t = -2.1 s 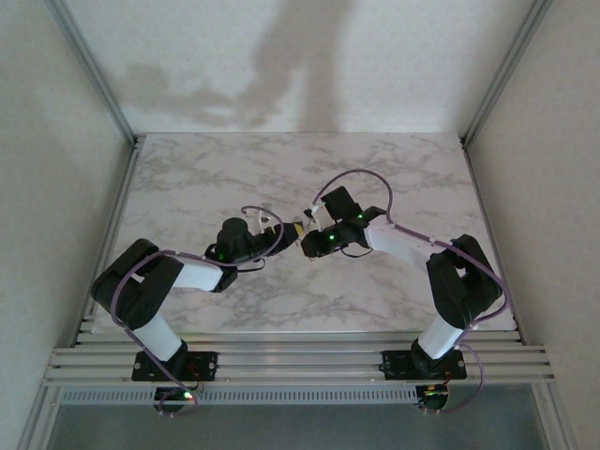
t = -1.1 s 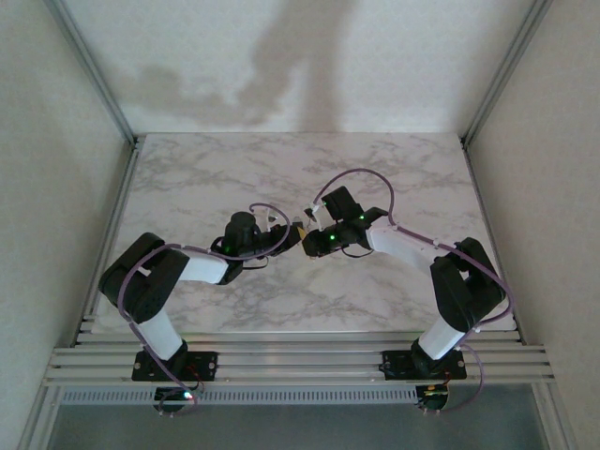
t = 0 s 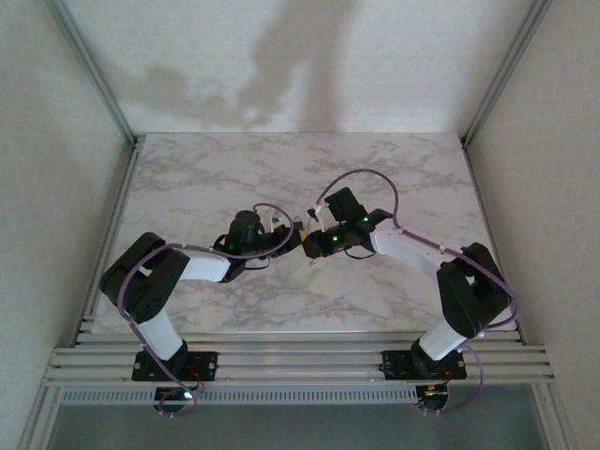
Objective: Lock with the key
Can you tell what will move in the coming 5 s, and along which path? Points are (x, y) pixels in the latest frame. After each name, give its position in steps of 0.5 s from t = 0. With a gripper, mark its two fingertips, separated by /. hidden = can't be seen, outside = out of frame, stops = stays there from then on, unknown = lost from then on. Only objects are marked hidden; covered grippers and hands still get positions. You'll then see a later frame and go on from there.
brass padlock: hidden hidden hidden hidden hidden (308, 249) (308, 257) (307, 262) (307, 265) stops
silver keys on ring: (312, 261) hidden hidden hidden hidden (312, 263) (311, 268) (310, 274) (309, 277) stops
robot's left gripper: (305, 237)/(305, 237) (304, 237)/(304, 237) (304, 237)/(304, 237) (304, 237)/(304, 237) (305, 237)/(305, 237) (308, 238)/(308, 238) (312, 243)/(312, 243) (311, 248)/(311, 248) (310, 250)/(310, 250) stops
robot's right gripper: (306, 250)/(315, 247) (305, 257)/(316, 253) (305, 255)/(314, 252) (303, 252)/(311, 250) (305, 252)/(309, 250) (308, 254)/(309, 254) (310, 261)/(311, 261) (308, 268)/(308, 267) stops

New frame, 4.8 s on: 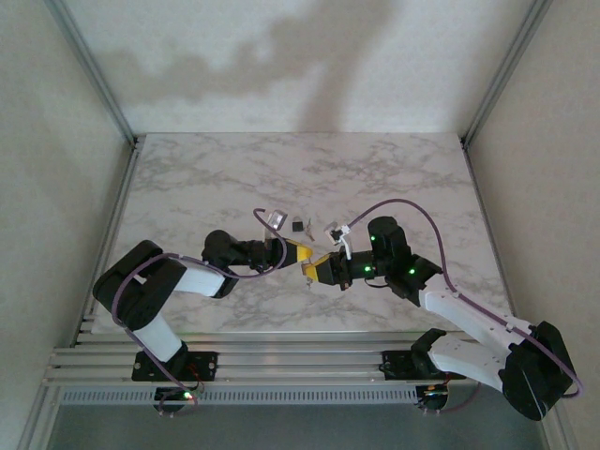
brass padlock: (307, 267) (307, 268) (308, 268) (308, 269) (306, 271) (305, 268) (305, 264) (306, 260) (306, 255) (306, 250) (309, 250)
silver keys on ring: (308, 281) (310, 281) (310, 282) (310, 283) (309, 284) (308, 282) (308, 278) (309, 275) (310, 269) (311, 264) (313, 263)
robot's left gripper: (311, 254)/(311, 254) (312, 254)/(312, 254) (312, 254)/(312, 254) (310, 255)/(310, 255) (308, 256)/(308, 256) (308, 253)/(308, 253) (308, 249)/(308, 249) (308, 247)/(308, 247) (308, 241)/(308, 241) (307, 237)/(307, 237) (310, 240)/(310, 241)
robot's right gripper: (307, 273)/(307, 272) (308, 273)/(309, 272) (308, 273)/(309, 273) (308, 274)/(308, 274) (307, 275)/(307, 275) (307, 271)/(307, 271) (308, 265)/(308, 265) (308, 263)/(309, 262) (308, 256)/(308, 255) (309, 251)/(309, 251) (311, 250)/(311, 250)

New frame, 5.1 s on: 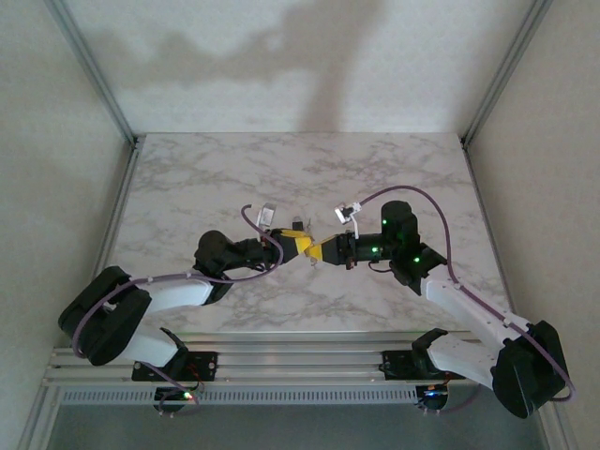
brass padlock: (309, 249) (314, 249) (314, 251) (310, 258) (307, 266) (306, 267) (306, 269) (304, 270) stops
silver keys on ring: (314, 262) (317, 266) (318, 265) (314, 273) (311, 282) (311, 280) (311, 282) (310, 283) stops
robot's left gripper: (310, 240)/(310, 243) (302, 236)/(304, 242) (293, 221)/(301, 221) (291, 240)/(303, 239) (295, 243)/(304, 243) (301, 254)/(306, 255) (301, 256)/(304, 256) (300, 257)/(301, 257) (300, 263)/(302, 264) stops
robot's right gripper: (311, 251)/(312, 251) (316, 252)/(316, 252) (316, 255)/(316, 255) (312, 262)/(312, 262) (309, 270)/(309, 269) (308, 271)/(308, 270) (308, 271)/(308, 271) (308, 273)/(308, 272) (307, 274)/(307, 274) stops

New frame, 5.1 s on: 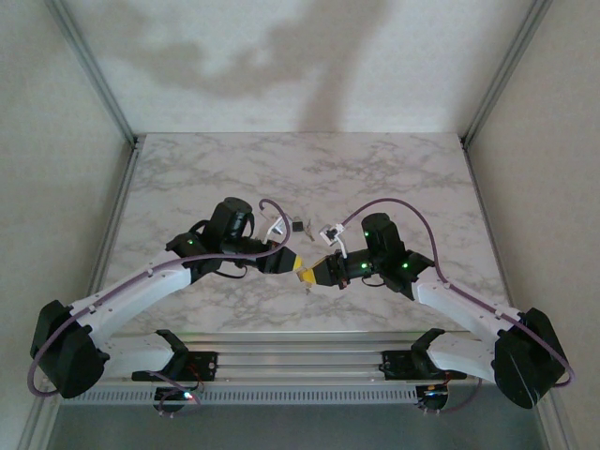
robot's right gripper: (305, 277)/(305, 277) (304, 277)/(305, 277) (303, 277)/(303, 277) (303, 279)/(303, 279) (304, 281)/(304, 281) (305, 281)/(305, 281) (304, 276)/(304, 276) (304, 278)/(304, 277) (304, 279)/(304, 279) (303, 276)/(304, 273) (310, 267)/(317, 252)

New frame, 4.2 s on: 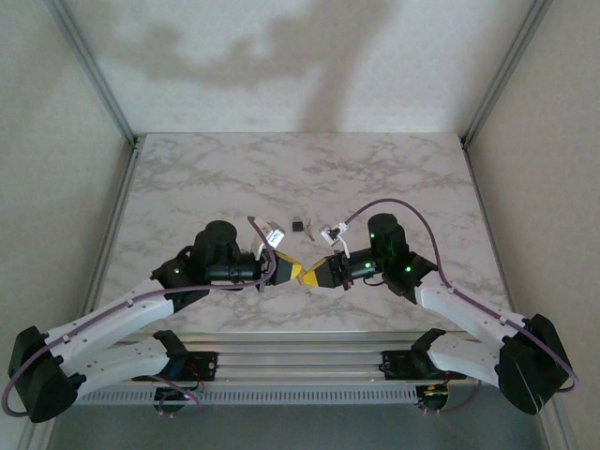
brass padlock: (303, 277) (301, 271) (300, 265) (298, 259) (307, 241) (313, 233) (319, 230) (325, 230) (330, 230) stops
silver keys on ring: (308, 290) (307, 283) (305, 275) (304, 268) (315, 253) (323, 242) (327, 237) (335, 239) (340, 239) stops
robot's left gripper: (300, 268)/(300, 268) (297, 260)/(297, 260) (291, 256)/(291, 256) (293, 250)/(293, 250) (300, 234)/(300, 234) (309, 226)/(309, 226) (313, 224)/(313, 224) (320, 225)/(320, 225) (326, 226)/(326, 226) stops
robot's right gripper: (304, 279)/(304, 278) (305, 275)/(308, 269) (312, 262)/(325, 245) (333, 246)/(357, 236) (349, 228)/(373, 232) (358, 227)/(374, 237) (359, 230)/(368, 238) (347, 232)/(351, 236) (344, 231)/(347, 235) (341, 234)/(343, 237) (340, 235)/(341, 237)

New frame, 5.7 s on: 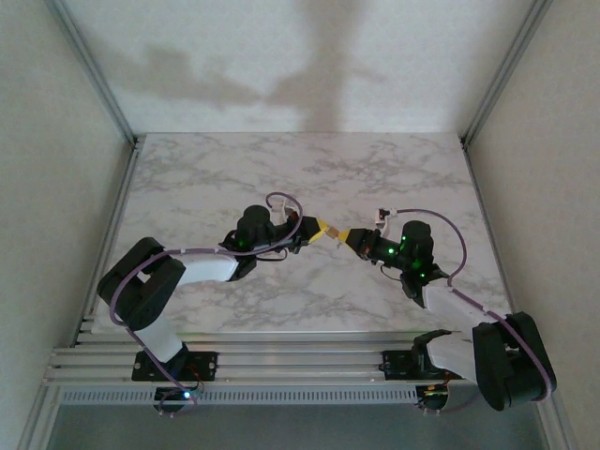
brass padlock: (331, 232) (331, 232) (331, 233) (329, 233) (320, 222) (317, 227) (324, 234) (340, 245) stops
silver keys on ring: (339, 240) (339, 241) (339, 242) (338, 243) (339, 242) (352, 235) (359, 235) stops
robot's left gripper: (326, 227)/(326, 227) (325, 227)/(325, 227) (325, 227)/(325, 227) (323, 228)/(323, 228) (313, 219)/(313, 219) (311, 223)/(311, 223) (316, 227)/(316, 227) (338, 239)/(338, 239) (342, 239)/(342, 239) (342, 237)/(343, 237) (336, 239)/(340, 239)
robot's right gripper: (340, 236)/(340, 236) (340, 235)/(340, 236) (340, 236)/(340, 236) (340, 237)/(340, 237) (341, 238)/(341, 238) (355, 232)/(355, 232) (362, 230)/(362, 230) stops

